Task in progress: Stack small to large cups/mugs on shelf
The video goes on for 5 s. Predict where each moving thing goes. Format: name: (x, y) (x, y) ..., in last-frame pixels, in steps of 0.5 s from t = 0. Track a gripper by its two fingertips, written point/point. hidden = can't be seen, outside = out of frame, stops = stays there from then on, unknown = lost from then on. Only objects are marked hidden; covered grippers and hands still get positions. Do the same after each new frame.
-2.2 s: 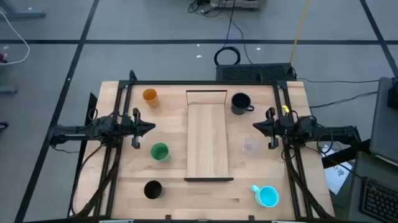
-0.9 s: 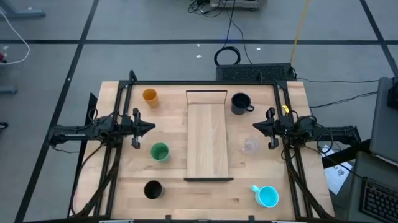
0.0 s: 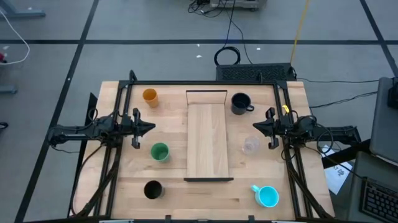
robot's left gripper: (156, 126)/(156, 127) (155, 125)/(155, 126) (153, 122)/(153, 123) (148, 115)/(148, 116) (148, 109)/(148, 110) (156, 113)/(156, 113) (154, 122)/(154, 123) (157, 121)/(161, 129) (150, 139)/(156, 146) (152, 149)/(158, 156) (150, 162)/(156, 168)
robot's right gripper: (251, 127)/(251, 127) (252, 123)/(252, 123) (254, 121)/(254, 121) (260, 115)/(260, 115) (263, 107)/(263, 107) (269, 109)/(269, 109) (277, 104)/(277, 104) (277, 106)/(277, 106) (277, 107)/(277, 107) stops

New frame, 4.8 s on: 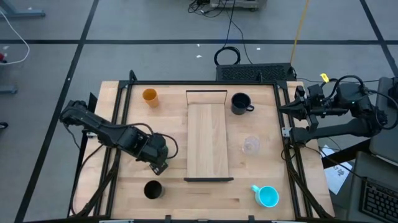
dark brown tumbler: (154, 190) (154, 190) (154, 190) (154, 190) (154, 190) (154, 190) (154, 190) (156, 192) (159, 195) (167, 168) (172, 149)
robot's left gripper: (153, 156)/(159, 163) (149, 169)/(155, 176) (146, 181)/(152, 187) (146, 189)/(152, 196) (141, 186)/(149, 192) (145, 181)/(153, 187) (144, 182)/(152, 189) (151, 186)/(152, 187) (152, 186)/(152, 186) (154, 157)/(154, 157) (162, 138)/(162, 138)
robot's right gripper: (277, 109)/(277, 109) (277, 109)/(277, 109) (277, 110)/(277, 110) (277, 110)/(277, 110) (277, 110)/(277, 110) (277, 108)/(277, 108) (277, 109)/(277, 109) (277, 109)/(277, 109) (277, 110)/(277, 110) (276, 110)/(276, 110) (267, 117)/(267, 117)

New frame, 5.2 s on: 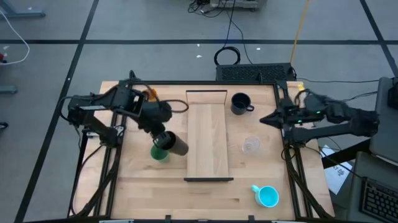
dark brown tumbler: (173, 143) (186, 139) (197, 142) (203, 140) (203, 143) (203, 143) (204, 142) (207, 142) (210, 141) stops
robot's left gripper: (164, 134)/(164, 134) (179, 128)/(179, 128) (191, 130)/(191, 130) (194, 128)/(194, 128) (196, 131)/(196, 131) (195, 129)/(195, 129) (197, 132)/(197, 132) (200, 125)/(200, 125) (204, 129)/(204, 129) (205, 127)/(205, 128) (203, 116)/(204, 118)
robot's right gripper: (258, 122)/(258, 121) (233, 131)/(231, 125) (220, 140)/(218, 134) (216, 145)/(214, 139) (215, 144)/(213, 138) (215, 145)/(212, 139) (212, 148)/(209, 141) stops

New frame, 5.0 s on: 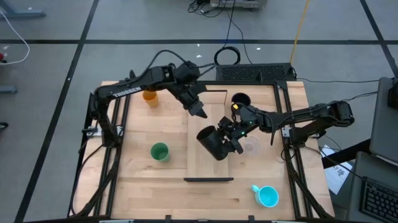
dark brown tumbler: (212, 143) (210, 134) (211, 116) (214, 100) (220, 103) (224, 108) (220, 111) (218, 109) stops
robot's left gripper: (205, 117)/(206, 118) (188, 96)/(190, 98) (170, 86)/(171, 88) (168, 87)/(170, 89) (161, 81)/(163, 82) stops
robot's right gripper: (213, 151)/(209, 144) (209, 142)/(207, 133) (206, 123)/(206, 113) (208, 107)/(211, 96) (215, 110)/(218, 99) (219, 115)/(222, 105) (215, 118)/(218, 108) (214, 115)/(218, 105) stops

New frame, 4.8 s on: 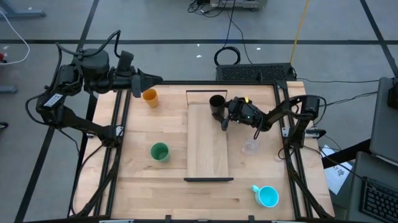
dark navy mug: (243, 108) (244, 111) (245, 114) (252, 115) (258, 116) stops
robot's left gripper: (162, 78)/(163, 80) (162, 80)/(163, 81) (162, 80)/(163, 81) (162, 81)/(163, 82) (162, 82)/(163, 83) (163, 84)/(163, 85) (163, 84)/(163, 85) (162, 85)/(163, 87) (162, 85)/(163, 87) (161, 87)/(162, 88) (159, 97)/(160, 99)
robot's right gripper: (212, 114)/(217, 104) (211, 115)/(216, 105) (211, 120)/(215, 110) (211, 120)/(216, 109) (212, 119)/(217, 108) (214, 118)/(218, 107) (215, 119)/(220, 108) (215, 120)/(220, 109) (220, 119)/(225, 108) (230, 113)/(235, 102) (247, 109)/(247, 99)

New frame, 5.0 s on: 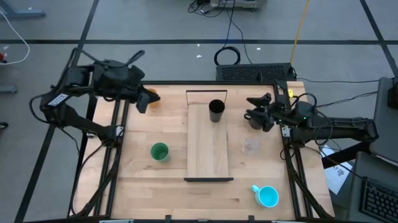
robot's left gripper: (159, 97)/(160, 99) (163, 105)/(165, 107) (169, 114)/(171, 117) (171, 120)/(173, 123) (174, 119)/(176, 122) (175, 116)/(176, 119) (175, 116)/(177, 118) (177, 115)/(179, 118) stops
robot's right gripper: (247, 109)/(247, 99) (249, 112)/(246, 104) (249, 118)/(245, 110) (247, 121)/(244, 113) (245, 122)/(248, 112) (256, 121)/(261, 111) (263, 126)/(266, 114) (264, 127)/(265, 115) (264, 130)/(264, 118) (263, 130)/(263, 121) (262, 126)/(262, 126)

